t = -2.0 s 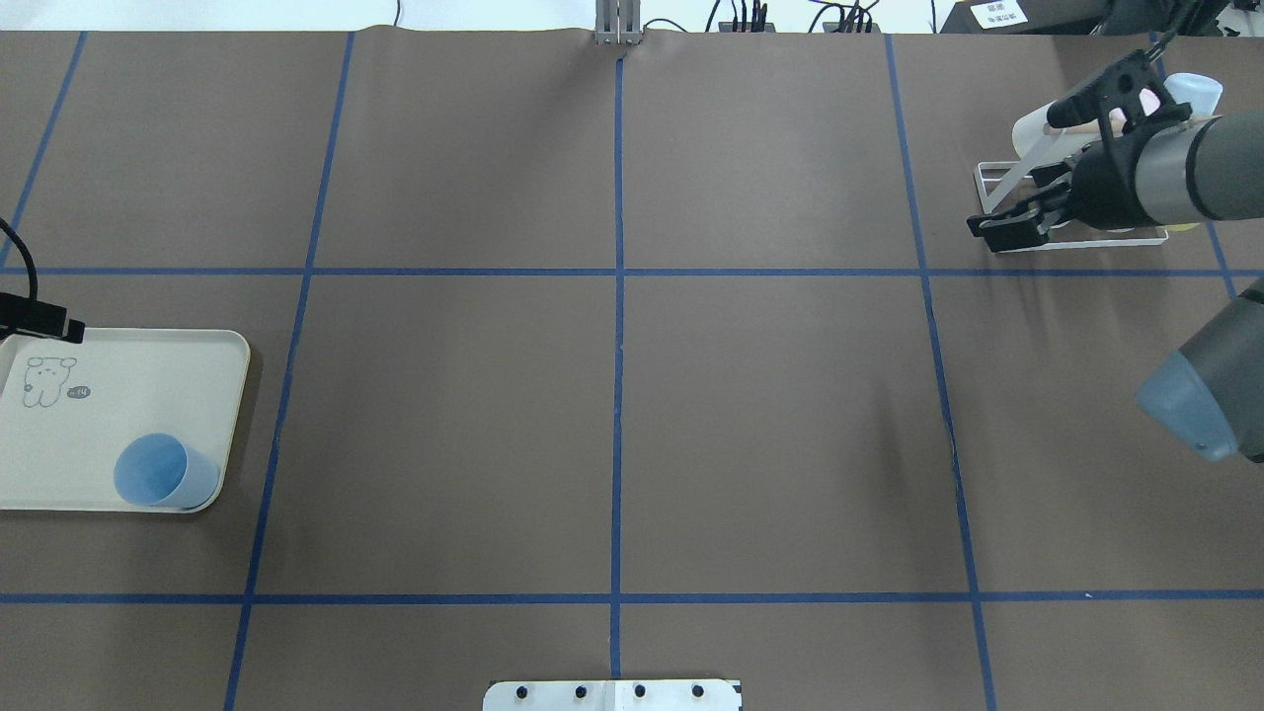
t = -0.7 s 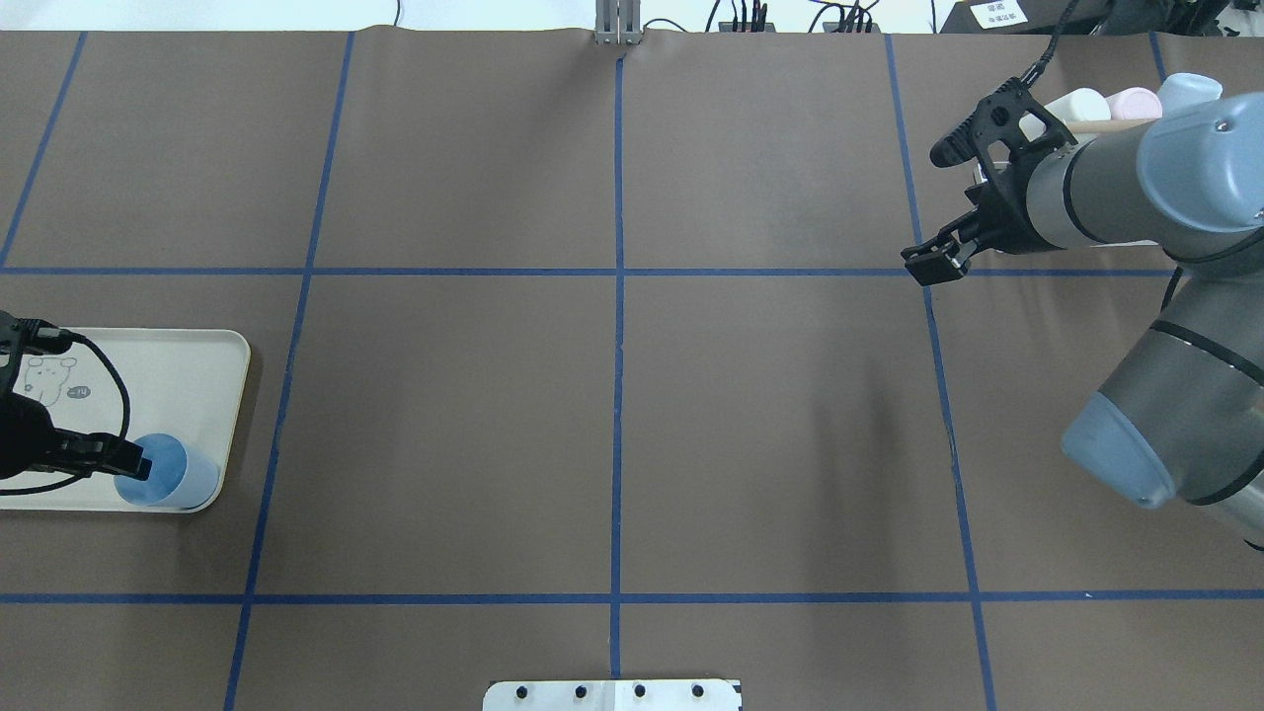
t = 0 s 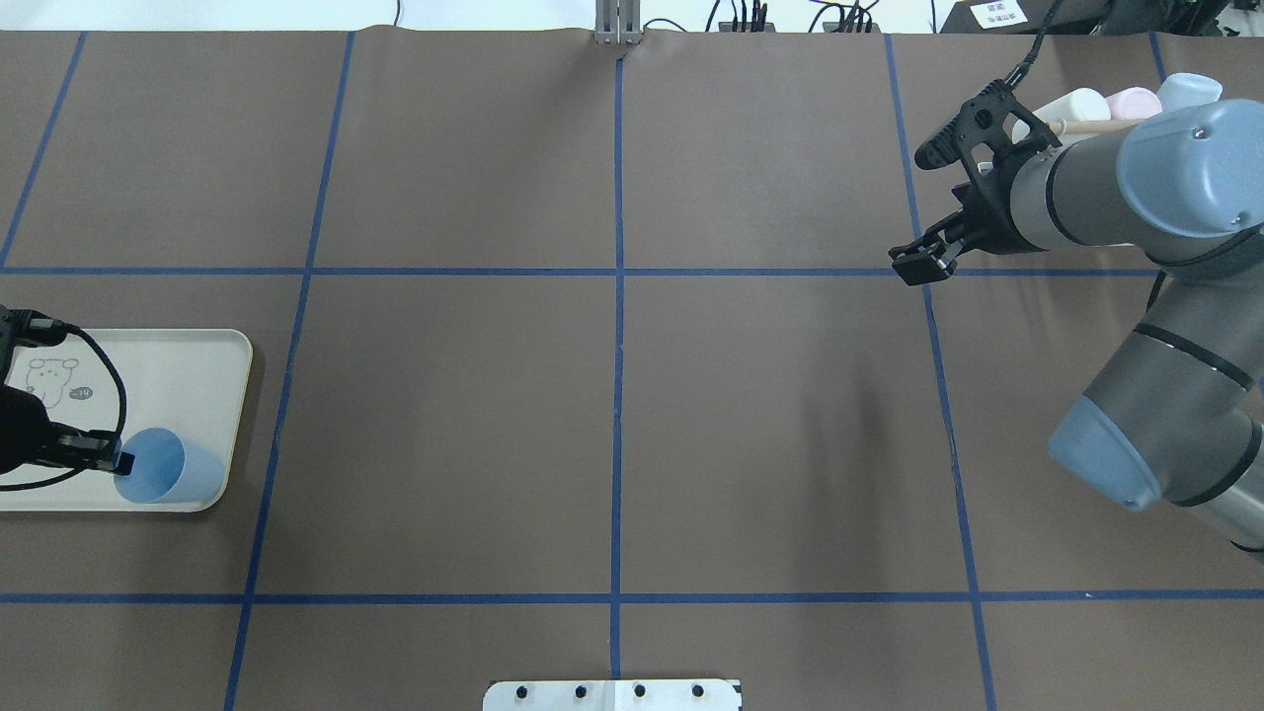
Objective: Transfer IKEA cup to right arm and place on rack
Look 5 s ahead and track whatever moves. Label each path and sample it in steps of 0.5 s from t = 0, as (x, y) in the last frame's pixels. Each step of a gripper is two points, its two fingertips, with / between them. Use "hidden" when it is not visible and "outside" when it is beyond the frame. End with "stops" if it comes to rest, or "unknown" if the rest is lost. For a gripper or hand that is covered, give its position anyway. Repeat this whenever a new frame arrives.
light blue cup: (170, 468) (161, 373) (214, 289) (333, 200) (421, 174) (498, 215) (528, 224) (537, 229) (541, 228) (553, 222) (583, 198)
robot's left gripper: (127, 460)/(128, 460) (106, 375)/(107, 375) (187, 269)/(189, 268) (298, 205)/(299, 203) (391, 200)/(393, 199) (452, 235)/(453, 233) (482, 252)/(483, 251) (491, 252)/(492, 251) (495, 249)/(497, 248) (490, 251)/(514, 231) (428, 217)/(499, 155)
robot's right gripper: (896, 257)/(953, 200) (857, 244)/(912, 187) (778, 220)/(831, 161) (675, 235)/(725, 169) (593, 276)/(642, 201) (543, 275)/(593, 195) (537, 274)/(586, 193) (530, 281)/(578, 198) (525, 286)/(570, 205) (524, 276)/(561, 209) (542, 267)/(577, 205)

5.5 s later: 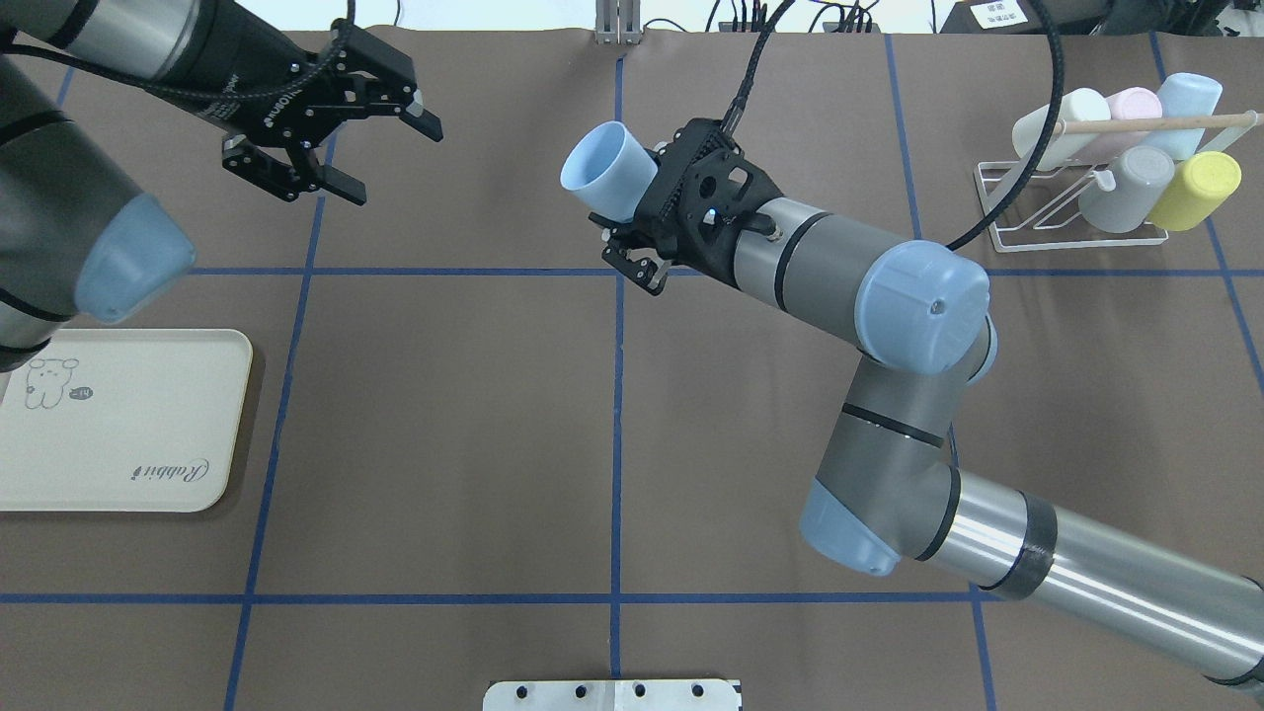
light blue cup: (612, 174) (791, 106) (939, 86) (1066, 99) (1156, 111) (1174, 124) (1160, 136) (1145, 148) (1085, 189) stops
robot's left gripper: (319, 175)/(386, 123) (171, 184)/(237, 161) (129, 213)/(196, 199) stops
robot's right gripper: (622, 198)/(657, 139) (773, 141)/(803, 75) (994, 122)/(1003, 51) (1165, 100)/(1131, 48) (1211, 109)/(1156, 75) (1190, 136)/(1132, 108) (1174, 149)/(1116, 122) (1161, 159)/(1105, 132) (1152, 172)/(1080, 139) (1141, 170)/(1067, 135) (1130, 132)/(1063, 84)

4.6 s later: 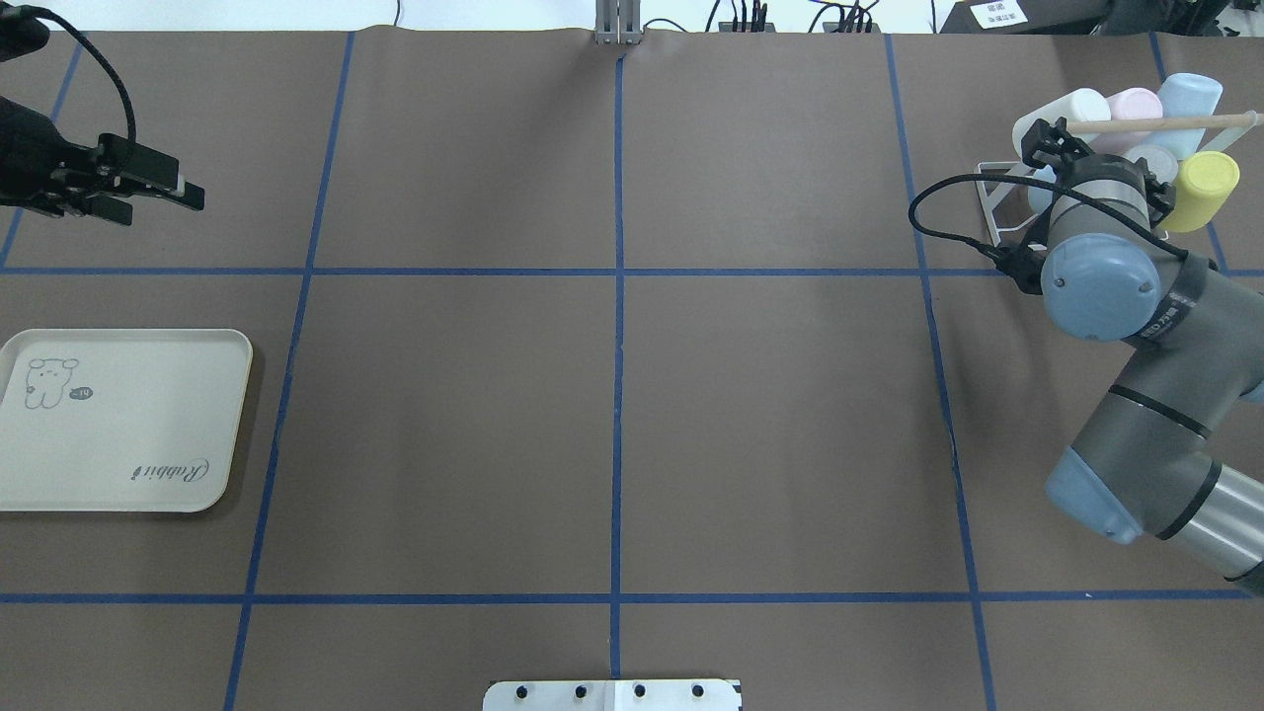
robot's left gripper: (133, 214)/(199, 201) (121, 208)/(188, 198) (11, 178)/(82, 184) outside outside outside outside outside outside stops
robot's right gripper: (1132, 162)/(1058, 126) (1132, 127)/(1075, 69) (1101, 172)/(1107, 82) (1049, 197)/(1112, 130) (1101, 195)/(1170, 161) (1254, 238)/outside outside outside outside outside outside

